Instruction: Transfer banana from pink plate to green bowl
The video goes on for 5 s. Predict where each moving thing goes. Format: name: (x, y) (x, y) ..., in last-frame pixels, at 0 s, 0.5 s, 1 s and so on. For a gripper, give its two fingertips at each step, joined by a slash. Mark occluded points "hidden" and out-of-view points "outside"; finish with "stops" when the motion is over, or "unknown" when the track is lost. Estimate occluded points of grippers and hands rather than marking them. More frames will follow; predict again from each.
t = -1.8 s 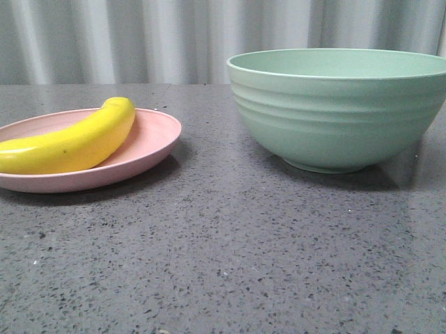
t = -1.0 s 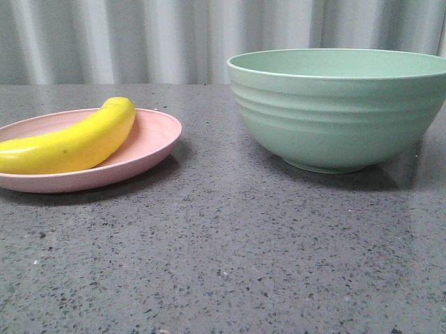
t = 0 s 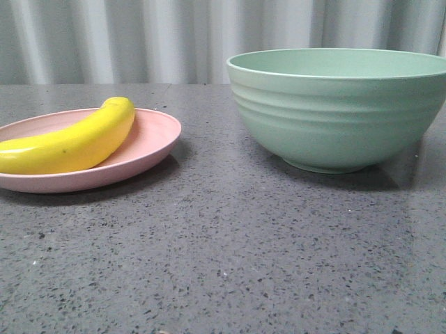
yellow banana: (68, 142) (68, 142) (68, 142) (68, 142) (68, 142) (68, 142) (68, 142) (68, 142) (68, 142) (68, 142) (66, 126)
left gripper: outside outside outside outside outside outside outside (10, 64)/(0, 53) (53, 128)/(30, 113) (63, 168)/(43, 148) (75, 155)/(56, 135)

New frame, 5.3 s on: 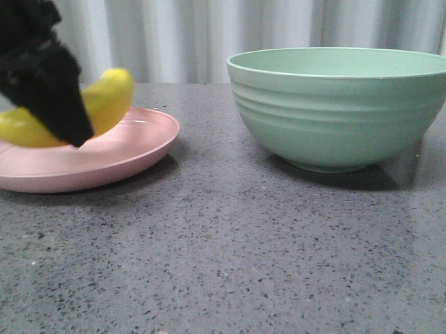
yellow banana: (64, 115) (118, 58) (168, 57) (194, 69) (238, 76) (291, 71) (344, 67) (342, 95) stops
left gripper: (85, 141)/(64, 122) (148, 88)/(125, 72) (199, 89)/(173, 73) (214, 82)/(183, 71) (217, 68)/(182, 60) (217, 49)/(182, 41) (216, 30)/(181, 23) (215, 30)/(181, 23) (165, 6)/(146, 1) outside outside
right gripper: outside (364, 14)/(354, 0) (283, 39)/(244, 10) (273, 36)/(214, 17) outside outside outside outside outside outside outside

